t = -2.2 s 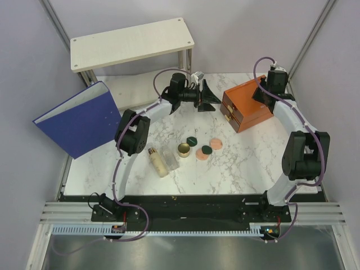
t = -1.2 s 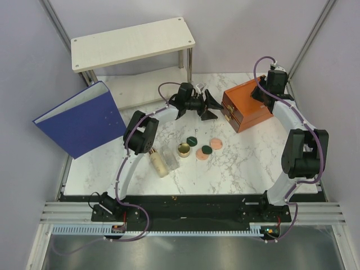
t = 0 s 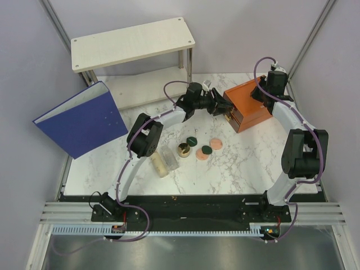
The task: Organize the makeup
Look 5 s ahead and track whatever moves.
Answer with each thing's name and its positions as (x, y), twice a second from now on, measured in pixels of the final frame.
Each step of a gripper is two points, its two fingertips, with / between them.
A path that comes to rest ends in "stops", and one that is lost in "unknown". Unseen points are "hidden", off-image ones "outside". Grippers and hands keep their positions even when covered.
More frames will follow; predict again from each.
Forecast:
clear upper drawer: (245, 102) (245, 102) (242, 104) (232, 109) (222, 113) (219, 115) stops
left gripper: (229, 111)/(233, 106) (231, 110)/(233, 107) (227, 113)/(229, 110) (216, 117)/(218, 115) (207, 122)/(208, 120) (201, 126)/(204, 123) (190, 131)/(202, 126) (174, 136)/(189, 134) (158, 146)/(175, 146) (161, 155)/(175, 154) (165, 156)/(177, 156)

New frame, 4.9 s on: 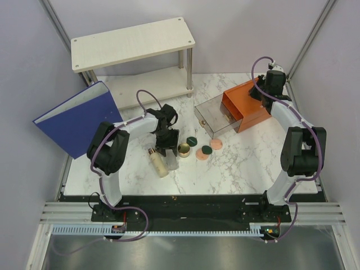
clear plastic bottle: (171, 158) (171, 157) (180, 137) (201, 109) (216, 108) (222, 112) (225, 116) (224, 117) (221, 117) (214, 115) (211, 114)
left gripper: (165, 156)/(177, 156) (166, 156)/(177, 156) (175, 135)/(186, 134) (196, 106)/(208, 106) (211, 106)/(222, 105) (217, 109)/(227, 109) (217, 110)/(230, 109) (194, 118)/(207, 116) (154, 146)/(171, 142) (147, 160)/(165, 157) (152, 160)/(165, 158)

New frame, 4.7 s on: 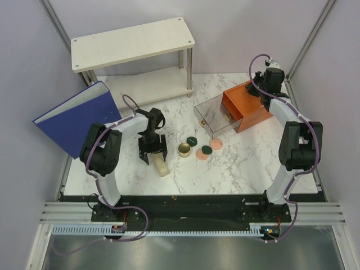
clear upper drawer: (218, 115) (218, 115) (218, 115) (218, 115) (218, 115) (218, 115) (218, 115) (218, 115) (218, 115) (222, 113) (234, 107)
cream bottle with gold collar: (159, 161) (160, 158) (181, 132) (205, 105) (213, 104) (217, 112) (221, 115) (223, 116) (223, 116) (225, 114) hidden
left gripper: (148, 165)/(165, 161) (154, 156)/(165, 155) (176, 129)/(188, 128) (199, 101)/(212, 99) (208, 100)/(220, 99) (212, 108)/(224, 107) (215, 110)/(226, 109) (208, 103)/(215, 102) (196, 111)/(199, 110) (200, 118)/(202, 117) (216, 111)/(217, 110)

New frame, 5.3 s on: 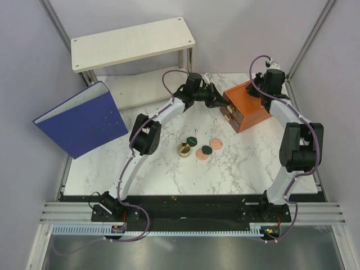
clear lower drawer: (242, 111) (242, 111) (242, 111) (242, 111) (242, 111) (240, 112) (230, 117) (219, 123) stops
dark green puff: (207, 150) (207, 150) (207, 150) (207, 150) (207, 150) (207, 150) (205, 152) (201, 155) stops
peach round puff: (216, 144) (216, 144) (216, 144) (216, 144) (216, 144) (216, 144) (213, 146) (209, 148) stops
left gripper: (228, 105)/(229, 104) (223, 113)/(227, 107) (221, 117)/(226, 109) (222, 120)/(226, 113) (226, 122)/(230, 117) (225, 121)/(227, 119) (213, 126)/(217, 123) (200, 133)/(205, 128) (193, 122)/(202, 120) (181, 132)/(194, 134) (177, 145)/(191, 148)

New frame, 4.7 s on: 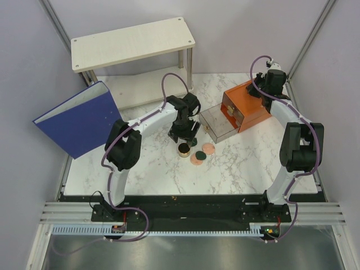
gold-lidded jar: (184, 150) (184, 150) (184, 150) (191, 137) (212, 119) (222, 117) (224, 121) (220, 129) stops
left gripper: (176, 142)/(191, 146) (177, 147)/(191, 151) (178, 150)/(190, 155) (187, 139)/(198, 143) (209, 122)/(219, 125) (219, 120)/(229, 122) (219, 122)/(231, 125) (216, 122)/(228, 125) (192, 126)/(203, 129) (184, 141)/(195, 143) (188, 140)/(193, 140)

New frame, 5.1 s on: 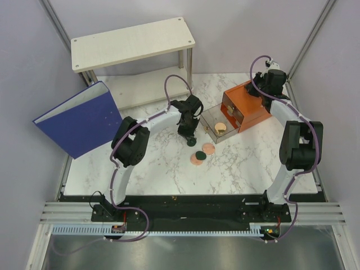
dark green puff: (192, 142) (208, 110) (212, 123) (212, 123) (212, 123) hidden (212, 123) (212, 123) hidden (212, 123) hidden
dark green puff: (201, 155) (201, 155) (201, 155) (201, 155) (201, 155) (201, 155) (200, 156) (199, 156) (199, 156) (199, 156) (201, 147)
peach round puff: (197, 159) (197, 159) (197, 159) (197, 159) (197, 159) (197, 159) (197, 160) (195, 160) (195, 160) (195, 160) (198, 152)
left gripper: (189, 140)/(192, 140) (203, 109)/(206, 109) (205, 116)/(212, 117) (196, 132)/(202, 135) (196, 147)/(203, 150) (197, 156)/(203, 158) (196, 158)/(199, 158) (194, 152)/(198, 153) (196, 147)/(202, 151) (196, 156)/(199, 157) (197, 147)/(199, 147)

